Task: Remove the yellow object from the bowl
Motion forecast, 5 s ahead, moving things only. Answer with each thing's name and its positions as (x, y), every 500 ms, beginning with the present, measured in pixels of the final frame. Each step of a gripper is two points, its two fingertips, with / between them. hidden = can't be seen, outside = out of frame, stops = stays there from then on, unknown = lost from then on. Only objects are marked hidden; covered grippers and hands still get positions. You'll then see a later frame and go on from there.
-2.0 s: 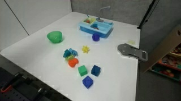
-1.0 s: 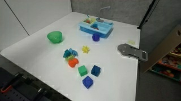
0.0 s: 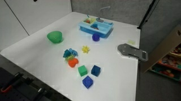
gripper: (35, 1)/outside (48, 13)/(37, 12) (51, 19)/(41, 17) (52, 22)/(42, 20) (55, 30)/(46, 28) (57, 31)/(48, 31) (59, 33)/(51, 33) (59, 34)/(51, 34) (59, 38)/(51, 38) (59, 39)/(51, 40) (60, 39)/(52, 40)

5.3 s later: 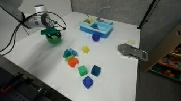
yellow toy: (55, 39) (54, 38) (54, 32) (57, 29) (63, 35) (68, 41) (73, 50) (77, 56) (81, 56) (85, 56) (96, 61)
gripper: (60, 40)/(53, 41) (59, 40)/(56, 40) (58, 33)/(55, 34) (61, 28)/(58, 28) (68, 34)/(65, 34) (74, 43)/(71, 42) (80, 52)/(77, 51) (83, 60)/(80, 59) (88, 58)/(84, 57) (91, 58)/(87, 56) (90, 53)/(82, 51)

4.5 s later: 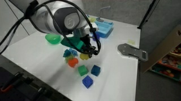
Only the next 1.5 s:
yellow toy: (85, 56) (95, 61) (95, 60) (95, 59)
gripper: (91, 57)/(87, 56) (90, 54)/(82, 52) (78, 40)/(69, 36) (64, 27)/(54, 24)

